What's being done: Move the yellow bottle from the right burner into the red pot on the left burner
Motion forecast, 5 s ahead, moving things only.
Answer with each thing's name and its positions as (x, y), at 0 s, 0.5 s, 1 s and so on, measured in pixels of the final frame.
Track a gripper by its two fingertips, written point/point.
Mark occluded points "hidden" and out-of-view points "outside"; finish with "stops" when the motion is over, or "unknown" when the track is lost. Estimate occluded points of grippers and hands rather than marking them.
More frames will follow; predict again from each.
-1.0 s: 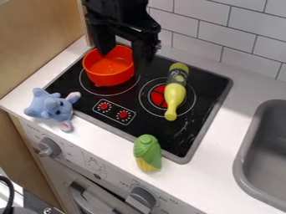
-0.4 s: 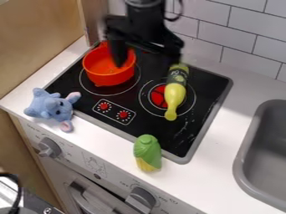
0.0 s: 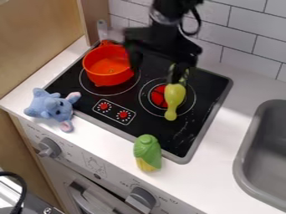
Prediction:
yellow bottle with dark label: (176, 90) (176, 90) (182, 91) (181, 91) (167, 77) (121, 53) (94, 47) (96, 54) (101, 61) stops
black robot gripper: (135, 71)/(175, 83) (153, 86)/(190, 96) (165, 97)/(198, 105) (163, 98)/(194, 105) (150, 84)/(181, 93) (105, 59)/(131, 71) (80, 48)/(102, 62) (80, 50)/(104, 65) (85, 49)/(112, 66) (93, 47)/(124, 63) (121, 58)/(159, 73)

